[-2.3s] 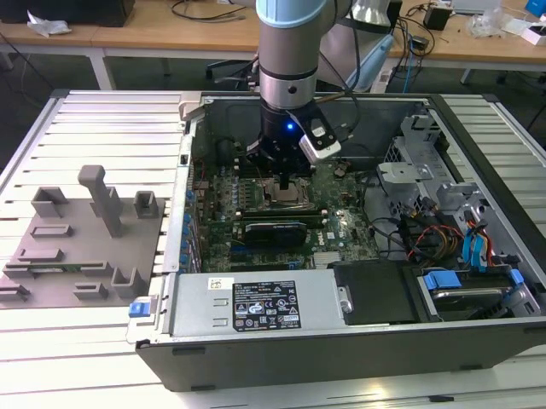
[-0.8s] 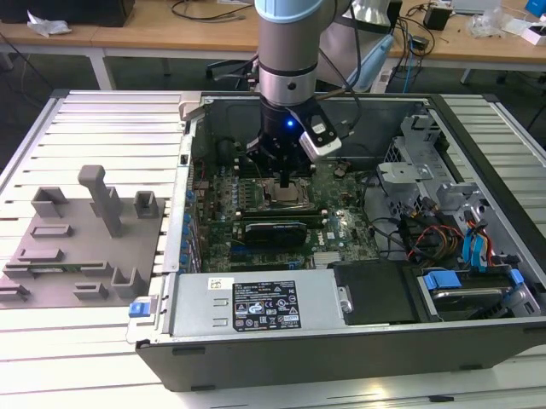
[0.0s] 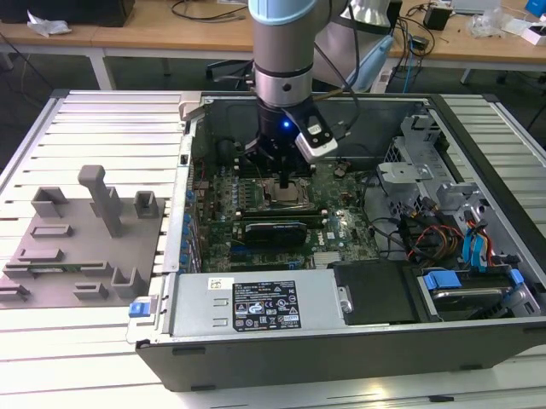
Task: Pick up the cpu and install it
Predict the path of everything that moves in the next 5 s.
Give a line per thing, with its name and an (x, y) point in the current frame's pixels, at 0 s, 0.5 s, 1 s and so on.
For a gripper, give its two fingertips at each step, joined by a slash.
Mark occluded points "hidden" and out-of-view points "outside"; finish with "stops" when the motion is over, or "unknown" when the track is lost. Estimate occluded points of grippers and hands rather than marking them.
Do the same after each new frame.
gripper: (284, 186)/(284, 186) (283, 187)/(283, 187) (283, 187)/(283, 187) (281, 187)/(281, 187) (281, 187)/(281, 187) (276, 188)/(276, 188) (274, 191)/(273, 191) (271, 193)/(271, 193) (270, 195)/(269, 195) (270, 188)/(270, 188) (270, 187)/(270, 187)

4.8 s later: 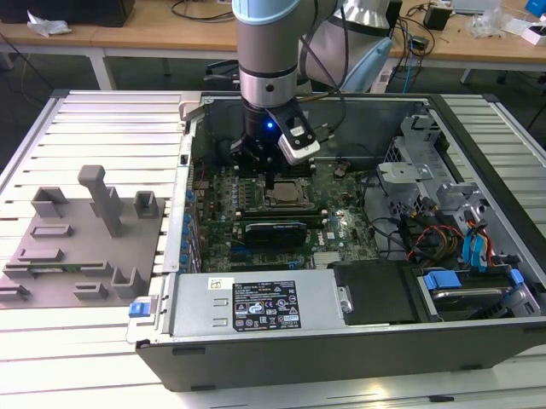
gripper: (270, 187)/(270, 187) (272, 187)/(272, 187) (280, 187)/(280, 187) (288, 187)/(287, 187) (288, 187)/(287, 187) (288, 188)/(287, 188) (288, 186)/(288, 186) stops

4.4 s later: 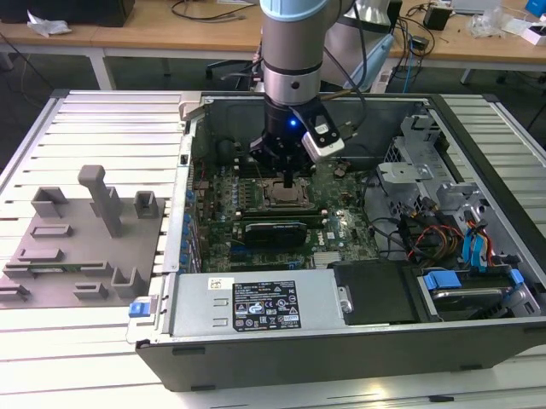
gripper: (288, 186)/(288, 186) (285, 186)/(285, 186) (280, 186)/(280, 186) (275, 186)/(275, 186) (271, 186)/(271, 186) (265, 186)/(265, 186) (259, 187)/(258, 187) (255, 187)/(255, 187) (254, 187)/(254, 187) (253, 184)/(253, 184) (252, 182)/(252, 182)

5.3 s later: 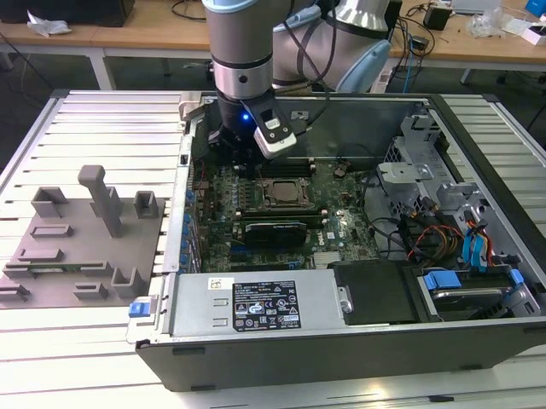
metal CPU socket lever: (259, 172) (259, 172) (259, 172) (259, 172) (259, 172) (259, 172) (259, 172) (261, 171) (265, 170) (270, 170) (275, 171)
gripper: (252, 180)/(252, 180) (252, 175)/(252, 175) (251, 173)/(250, 173) (248, 169)/(247, 169) (246, 165)/(245, 165) (245, 161)/(244, 161) (245, 160)/(245, 160) (252, 161)/(252, 161) (260, 161)/(259, 161) (267, 162)/(267, 162) (275, 162)/(275, 162)

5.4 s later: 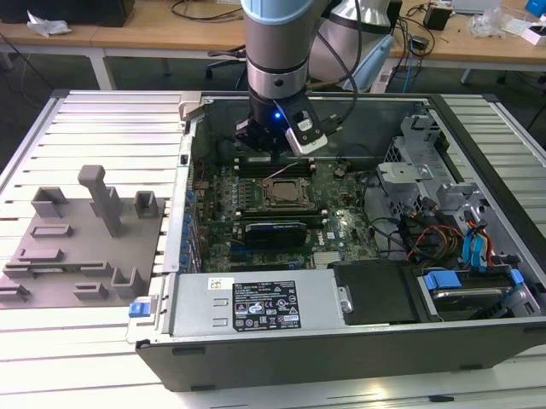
gripper: (275, 162)/(275, 162) (276, 164)/(275, 164) (280, 168)/(280, 168) (281, 169)/(281, 169) (281, 168)/(280, 168) (281, 167)/(280, 167) (282, 169)/(282, 169) (283, 170)/(283, 170) (285, 170)/(285, 170) stops

